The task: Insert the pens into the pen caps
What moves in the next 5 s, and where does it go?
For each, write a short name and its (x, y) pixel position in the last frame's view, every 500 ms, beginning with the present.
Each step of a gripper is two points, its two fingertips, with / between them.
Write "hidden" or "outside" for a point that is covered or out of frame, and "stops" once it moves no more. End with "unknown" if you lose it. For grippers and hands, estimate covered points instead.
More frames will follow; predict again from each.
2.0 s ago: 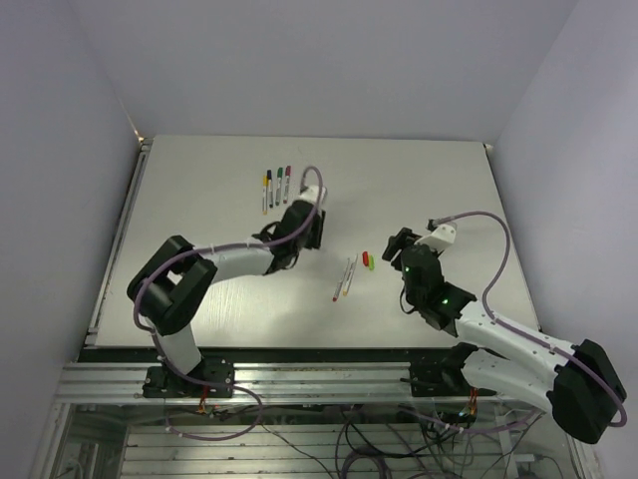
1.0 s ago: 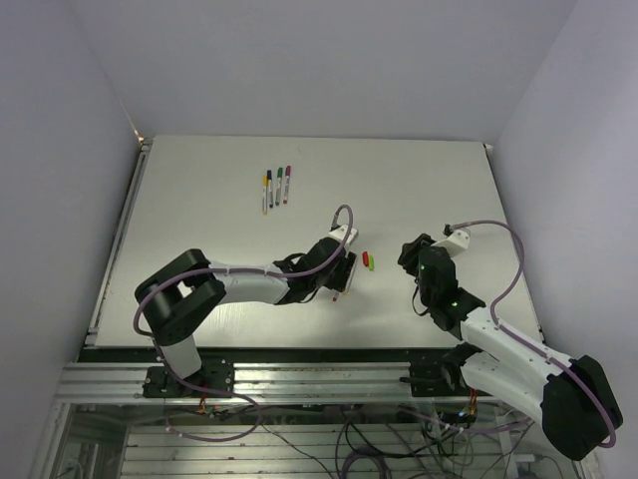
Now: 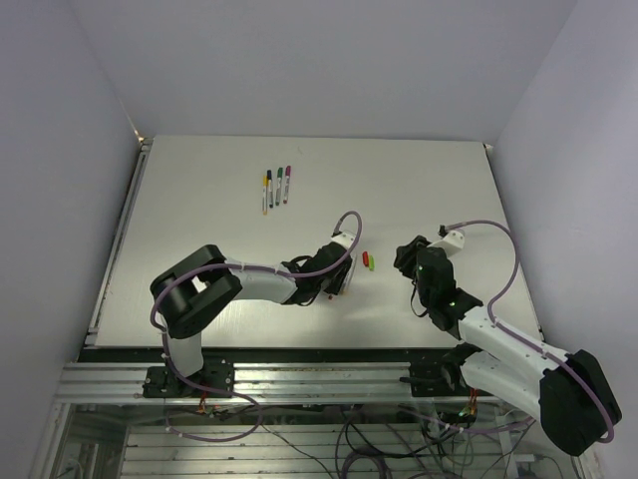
white pen with red end: (338, 277) (334, 274) (325, 280) (323, 282) (322, 284) (321, 284) (321, 284) (321, 284) (321, 284) (321, 277) (330, 265)
red pen cap: (365, 258) (365, 258) (365, 258) hidden hidden hidden hidden hidden hidden (372, 239) (377, 228)
robot's left gripper: (332, 276)/(341, 281) (334, 278)/(334, 278) (327, 283)/(327, 283) (321, 286)/(321, 286) (321, 286)/(321, 286) (321, 286)/(321, 286) (320, 285)/(320, 285) (320, 285)/(320, 285) (320, 285)/(320, 285) (320, 279)/(320, 279) (326, 272)/(326, 272)
robot's right gripper: (400, 248)/(411, 253) (392, 249)/(404, 253) (377, 243)/(384, 245) (366, 246)/(372, 247) (362, 255)/(368, 255) (362, 257)/(368, 257) (361, 257)/(368, 257) (359, 258)/(362, 258) (364, 258)/(366, 258) (372, 240)/(374, 240) (378, 230)/(379, 230)

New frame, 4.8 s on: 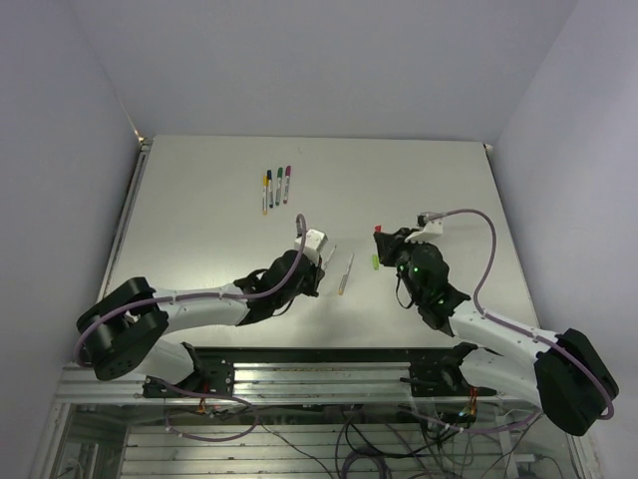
white pen with red end: (324, 266) (344, 260) (352, 261) (353, 259) (353, 259) (353, 258) (354, 258) (353, 257) (352, 254) (355, 246) (352, 244)
red pen cap: (378, 232) (374, 222) (371, 222) (370, 222) (369, 223) (369, 224) (369, 224) (365, 228) (360, 231) (357, 222) (355, 219)
robot's left gripper: (322, 271)/(322, 271) (341, 267)/(341, 267) (350, 264)/(350, 264) (353, 265)/(353, 265) (353, 264)/(353, 264) (354, 266)/(354, 266) (354, 265)/(354, 265) (353, 262)/(353, 262) (353, 257)/(353, 257) (355, 249)/(355, 249) (352, 244)/(352, 244)
robot's right gripper: (378, 233)/(380, 233) (375, 222)/(376, 222) (371, 222)/(372, 221) (372, 222)/(373, 222) (370, 224)/(371, 223) (371, 224)/(372, 223) (371, 224)/(372, 224) (367, 228)/(368, 227) (360, 232)/(360, 231) (357, 225)/(357, 224) (354, 222)/(355, 221)

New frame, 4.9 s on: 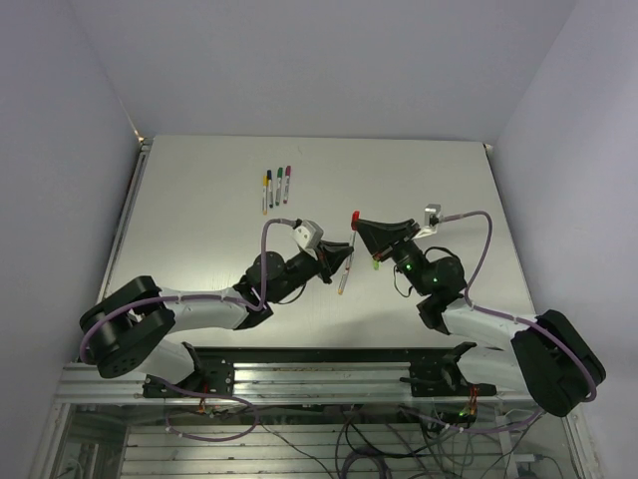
white pen with red end: (352, 244) (350, 238) (345, 236) (337, 229) (326, 206) hidden (302, 187) hidden hidden hidden hidden
red pen cap: (355, 220) (353, 215) (350, 214) (341, 208) (327, 176) (310, 158) hidden hidden hidden hidden hidden
robot's left gripper: (352, 245)/(352, 245) (349, 238)/(349, 238) (345, 236)/(345, 236) (337, 227)/(337, 227) (325, 195)/(325, 195) (307, 181)/(307, 181) (304, 188)/(304, 188) (296, 187)/(297, 187) (291, 186)/(300, 187) (292, 176)/(302, 177) (324, 239)/(337, 244)
robot's right gripper: (354, 223)/(355, 222) (353, 219)/(354, 218) (349, 218)/(350, 218) (348, 224)/(356, 222) (374, 226)/(384, 225) (381, 234)/(392, 235) (380, 240)/(390, 241) (379, 241)/(389, 242) (379, 242)/(389, 244) (383, 235)/(405, 242) (391, 243)/(404, 247)

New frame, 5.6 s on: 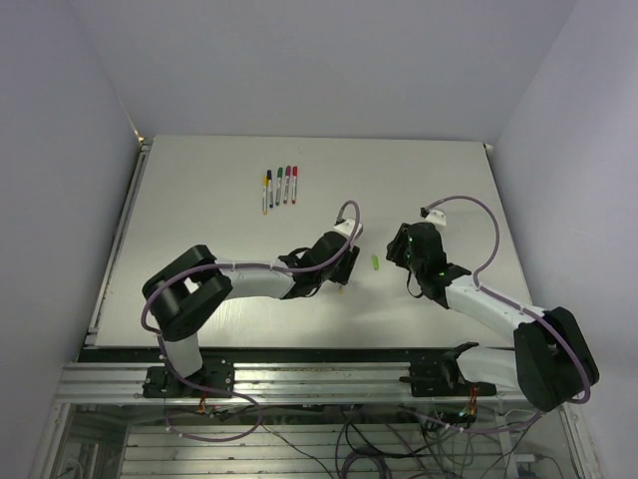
white pen with yellow-green end: (346, 273) (346, 273) (346, 273) (346, 273) (346, 272) (341, 270) (333, 271) (321, 271) (316, 268) (316, 268) (323, 262)
robot's left gripper: (338, 261)/(351, 268) (338, 267)/(351, 275) (337, 269)/(347, 276) (337, 272)/(347, 279) (339, 273)/(344, 277) (343, 275)/(343, 275) (332, 275)/(332, 275) (323, 273)/(323, 273) (316, 271)/(316, 271) (316, 271)/(316, 271) (323, 264)/(323, 264)
robot's right gripper: (389, 245)/(401, 249) (389, 247)/(399, 250) (388, 248)/(398, 251) (388, 249)/(397, 251) (387, 250)/(395, 252) (385, 254)/(394, 257) (382, 256)/(389, 258) (370, 249)/(381, 250) (369, 257)/(380, 257) (375, 258)/(376, 258) (378, 247)/(380, 247)

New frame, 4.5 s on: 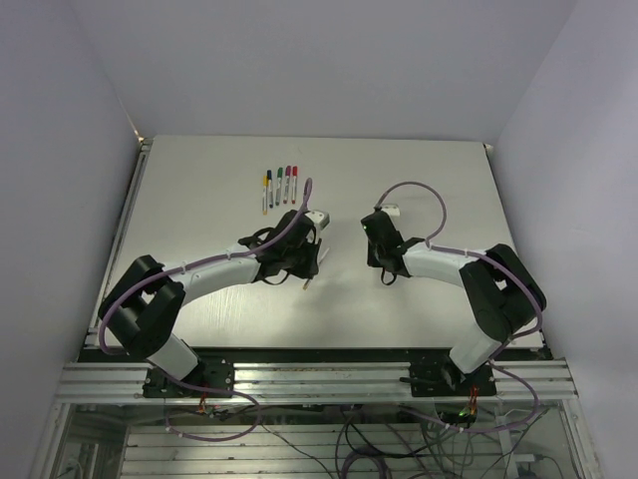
white pen with yellow-green end: (316, 268) (323, 262) (348, 261) (359, 258) (361, 253) (361, 253) (362, 253) (362, 252) (359, 252) (356, 248) (352, 238)
lime green pen cap: hidden hidden (379, 230) (378, 227) (378, 224) (376, 224) (375, 224) (373, 225) (367, 228) (365, 229) (359, 217)
robot's left gripper: (316, 271)/(316, 271) (323, 264)/(323, 264) (341, 262)/(341, 262) (358, 259)/(358, 259) (359, 260)/(359, 260) (359, 260)/(359, 260) (360, 259)/(360, 259) (361, 259)/(361, 259) (358, 254)/(358, 254) (353, 251)/(353, 251) (354, 247)/(354, 247)
robot's right gripper: (375, 257)/(376, 258) (378, 246)/(379, 247) (379, 226)/(381, 226) (383, 219)/(384, 219) (380, 218)/(381, 218) (379, 217)/(380, 217) (379, 217)/(380, 217) (376, 220)/(377, 219) (368, 225)/(369, 225) (364, 227)/(365, 227) (360, 227)/(361, 227)

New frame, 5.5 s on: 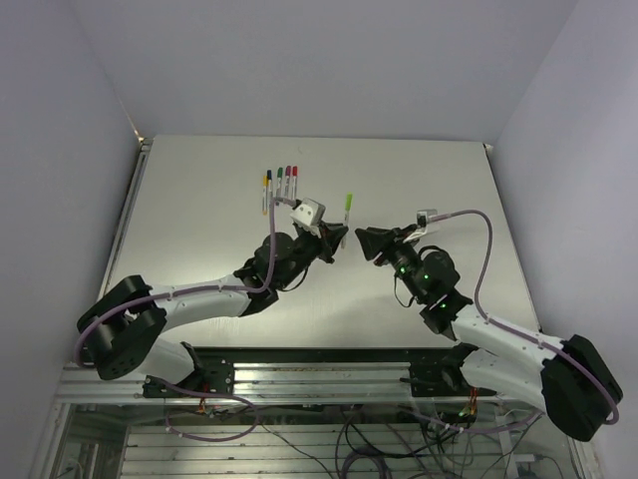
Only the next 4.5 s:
white pen with yellow-green end: (346, 224) hidden hidden hidden hidden hidden (301, 181) stops
lime green pen cap: (348, 202) hidden hidden hidden hidden hidden hidden (302, 166) stops
robot's left gripper: (347, 227)/(347, 227) (329, 198)/(329, 198) (318, 184)/(318, 184) (308, 184)/(308, 184) (301, 182)/(302, 182) (299, 184)/(303, 184) (300, 170)/(305, 170) (277, 198)/(283, 197) (229, 217)/(234, 216) (214, 232)/(219, 230)
robot's right gripper: (358, 229)/(367, 227) (382, 228)/(393, 229) (391, 240)/(403, 242) (393, 247)/(404, 249) (391, 250)/(402, 253) (391, 250)/(402, 253) (392, 250)/(404, 253) (430, 240)/(441, 247) (463, 241)/(477, 258) (474, 243)/(490, 266)

